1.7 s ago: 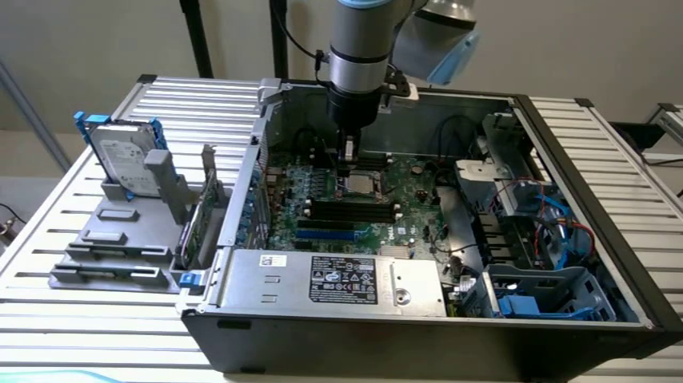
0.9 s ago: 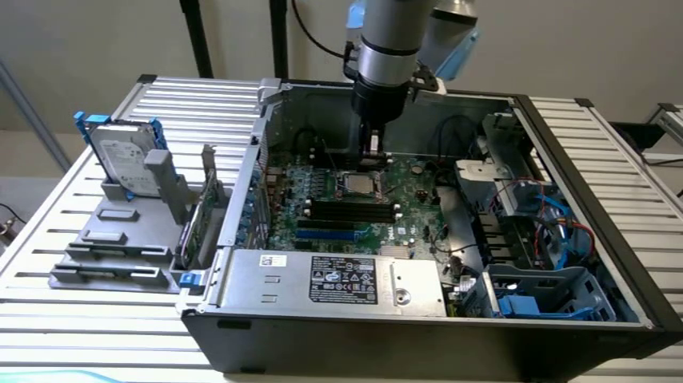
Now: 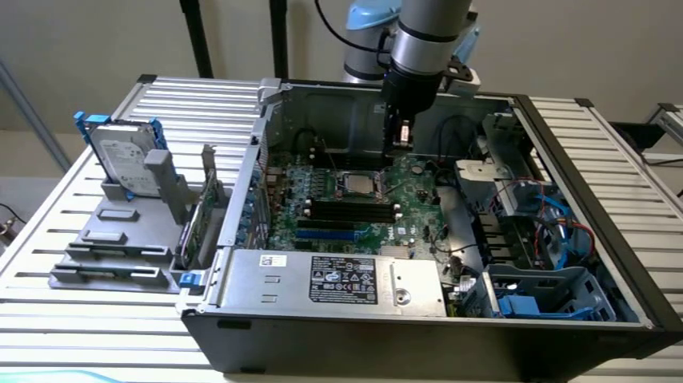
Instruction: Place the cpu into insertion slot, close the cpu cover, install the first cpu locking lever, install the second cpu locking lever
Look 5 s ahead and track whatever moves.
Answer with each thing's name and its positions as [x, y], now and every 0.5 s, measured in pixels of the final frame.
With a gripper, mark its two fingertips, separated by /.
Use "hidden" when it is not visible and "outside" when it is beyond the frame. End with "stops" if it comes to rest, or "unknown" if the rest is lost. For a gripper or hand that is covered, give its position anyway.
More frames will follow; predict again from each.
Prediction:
first metal CPU locking lever: [397, 186] [397, 186] [397, 186] [397, 186] [397, 186] [397, 186] [395, 185] [389, 181] [383, 178] [378, 177] [372, 177]
gripper: [387, 166]/[386, 165] [400, 164]/[400, 164] [413, 165]/[413, 165] [423, 166]/[423, 166] [422, 170]/[422, 170] [418, 174]/[418, 174] [411, 177]/[411, 177] [404, 177]/[404, 177] [395, 176]/[395, 176] [384, 176]/[384, 176] [375, 175]/[375, 175]

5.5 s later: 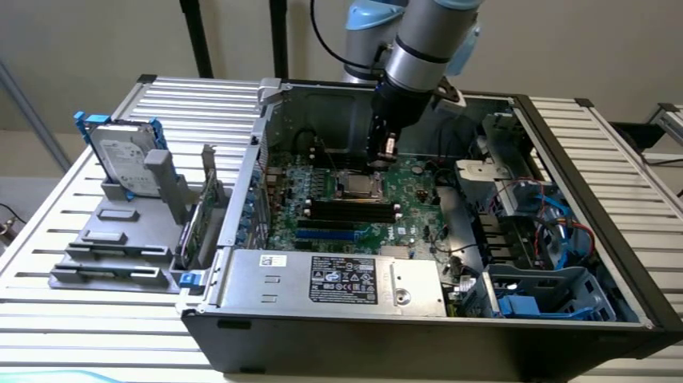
first metal CPU locking lever: [368, 179] [365, 181] [362, 185] [360, 188] [359, 192] stops
gripper: [366, 175]/[365, 175] [356, 175]/[356, 175] [343, 177]/[343, 177] [340, 181]/[340, 181] [339, 185]/[339, 184] [338, 187]/[338, 187] [338, 188]/[338, 188] [337, 189]/[337, 189] [337, 185]/[337, 185] [330, 184]/[330, 184] [320, 185]/[320, 184]

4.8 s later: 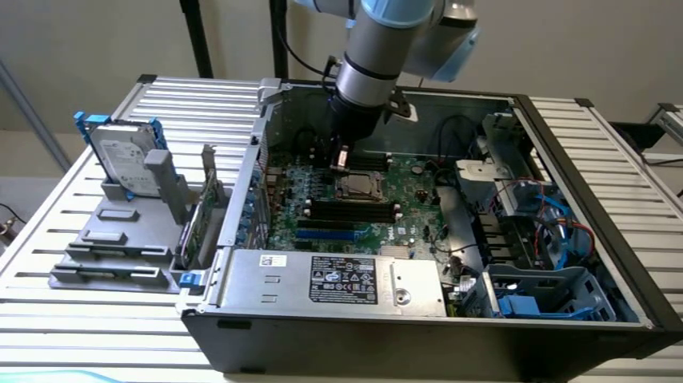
gripper: [324, 185]/[324, 184] [319, 185]/[319, 184] [319, 185]/[319, 184] [319, 185]/[319, 184] [319, 184]/[319, 184] [318, 181]/[318, 181] [318, 178]/[318, 177] [317, 175]/[317, 175] [315, 174]/[315, 173] [311, 172]/[311, 172] [307, 169]/[307, 169]

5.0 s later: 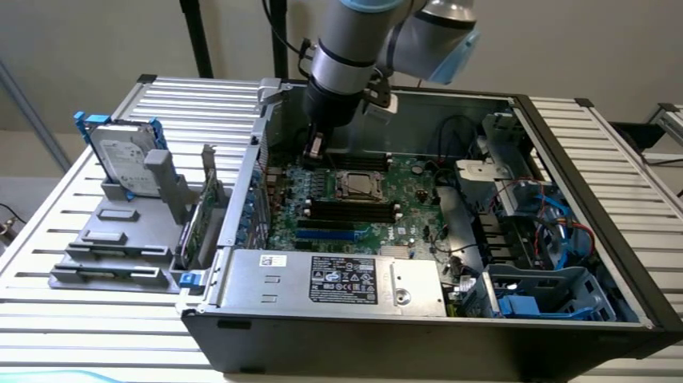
gripper: [307, 169]/[307, 169] [305, 165]/[305, 165] [306, 162]/[306, 162] [307, 160]/[307, 159] [307, 157]/[307, 157] [308, 154]/[308, 154] [310, 154]/[310, 153] [311, 154]/[311, 153] [312, 152]/[312, 152] stops

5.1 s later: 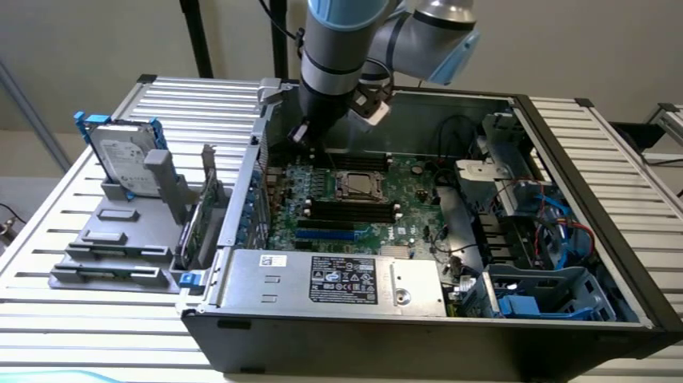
second metal CPU locking lever: [330, 157] [331, 157] [334, 158] [338, 158] [342, 159] [346, 159] [350, 160] stops
gripper: [314, 148]/[314, 147] [316, 146]/[316, 146] [319, 145]/[320, 145] [328, 146]/[328, 145] [341, 146]/[341, 146] [344, 147]/[344, 146] [344, 150]/[344, 149] [343, 154]/[343, 154] [343, 159]/[343, 158] [342, 163]/[342, 162] [341, 166]/[341, 166]

